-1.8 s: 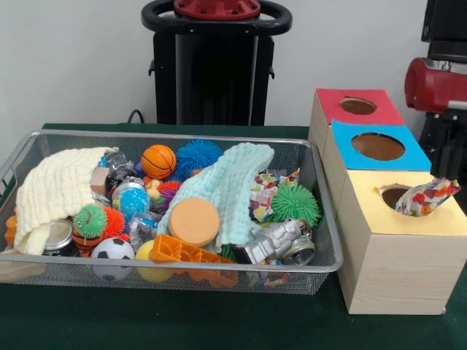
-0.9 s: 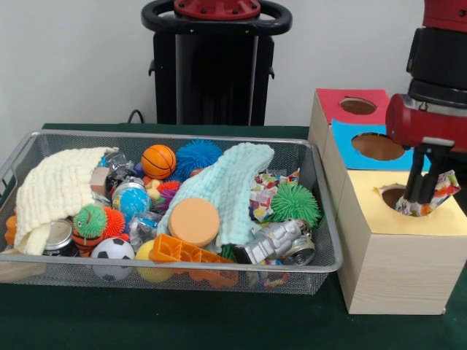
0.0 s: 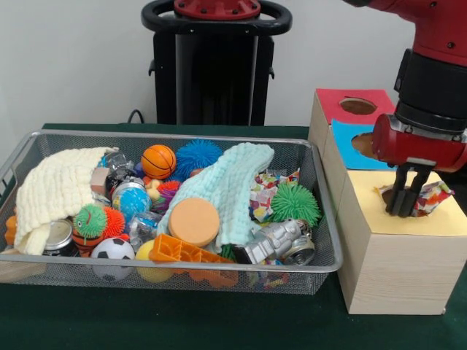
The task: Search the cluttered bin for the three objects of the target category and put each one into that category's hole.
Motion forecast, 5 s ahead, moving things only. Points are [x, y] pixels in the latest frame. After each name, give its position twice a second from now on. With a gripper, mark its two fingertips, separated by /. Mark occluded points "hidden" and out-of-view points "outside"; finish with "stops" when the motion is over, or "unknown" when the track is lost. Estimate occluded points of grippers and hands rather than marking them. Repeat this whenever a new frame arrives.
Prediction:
gripper: [393, 213]/[393, 213] [392, 209]/[392, 209] [395, 192]/[395, 192] [399, 196]/[399, 196] [400, 198]/[400, 198] [384, 223]/[384, 223] [391, 238]/[391, 238] [387, 226]/[387, 226] [394, 182]/[394, 182] [401, 163]/[401, 163] [397, 189]/[397, 189]

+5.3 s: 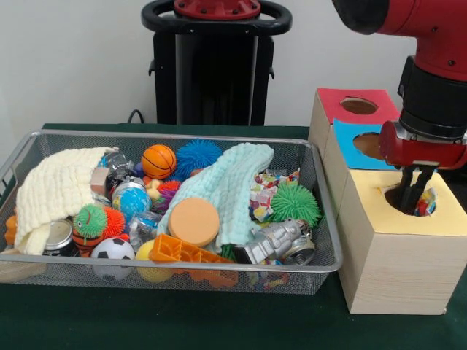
gripper: [400, 206]/[400, 206] [403, 208]/[403, 208] [408, 195]/[408, 195] [419, 142]/[419, 142] [432, 123]/[432, 123] [380, 88]/[380, 88] [316, 75]/[316, 75] [338, 85]/[297, 78] [339, 91]/[299, 83] [331, 116]/[291, 109] [330, 123]/[291, 117]

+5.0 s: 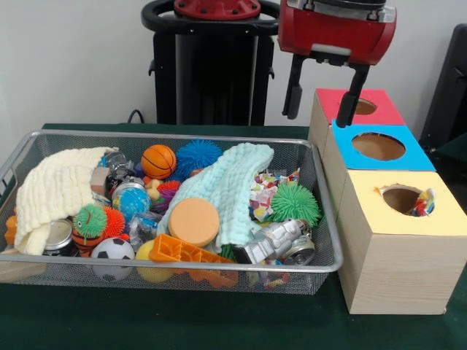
gripper: [330, 123]/[291, 117] [325, 121]/[287, 115] [335, 115]/[300, 107] [338, 113]/[306, 102] [296, 117]/[263, 104] [265, 131]/[233, 117] [286, 169]/[254, 157] [299, 181]/[267, 169] [298, 171]/[267, 159] [290, 173]/[259, 163] [302, 167]/[273, 158]

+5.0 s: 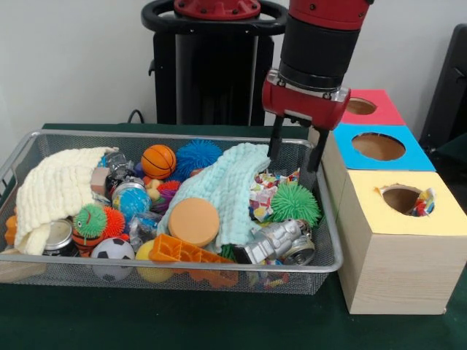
large crumpled polka-dot paper: [269, 192] [269, 192] [269, 192] [269, 193] [269, 194] [266, 191] [263, 186] [262, 186] [268, 189] stops
gripper: [302, 167]/[273, 158] [301, 172]/[273, 165] [291, 187]/[265, 181] [287, 198]/[263, 192] [283, 202]/[258, 196] [280, 191]/[256, 186] [254, 162]/[230, 154] [247, 166]/[224, 158] [264, 185]/[241, 179] [268, 186]/[245, 181] [287, 181]/[262, 176]

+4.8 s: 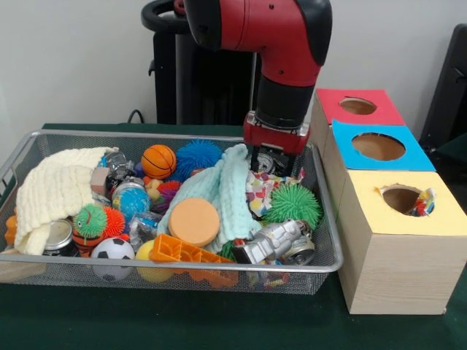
large crumpled polka-dot paper: [268, 190] [267, 190] [267, 190] [267, 191] [266, 189] [261, 185] [264, 186] [270, 190] [270, 189] [270, 175] [275, 133]
gripper: [276, 183]/[253, 178] [297, 178]/[271, 173] [294, 185]/[268, 180] [288, 197]/[263, 192] [285, 195]/[261, 191] [266, 179]/[241, 174] [267, 183]/[242, 177] [273, 189]/[263, 187] [264, 189]/[264, 189] [262, 170]/[262, 170] [264, 119]/[264, 119]

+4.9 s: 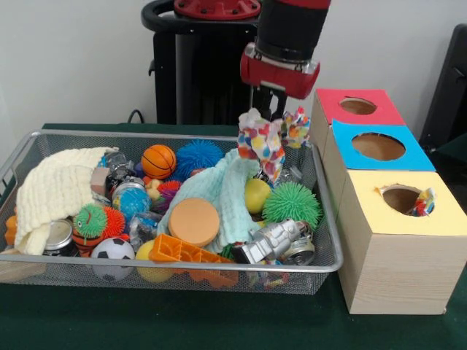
large crumpled polka-dot paper: [270, 140] [295, 107] [349, 97] [411, 104] [415, 144] [414, 175] [413, 203] [411, 214] [406, 216] [398, 208] [388, 194]
gripper: [263, 126]/[263, 126] [282, 97]/[282, 97] [337, 86]/[337, 86] [395, 96]/[395, 96] [399, 133]/[399, 133] [401, 166]/[401, 166] [399, 194]/[399, 194] [394, 211]/[394, 211] [388, 210]/[388, 210] [380, 205]/[380, 205] [367, 189]/[367, 189]

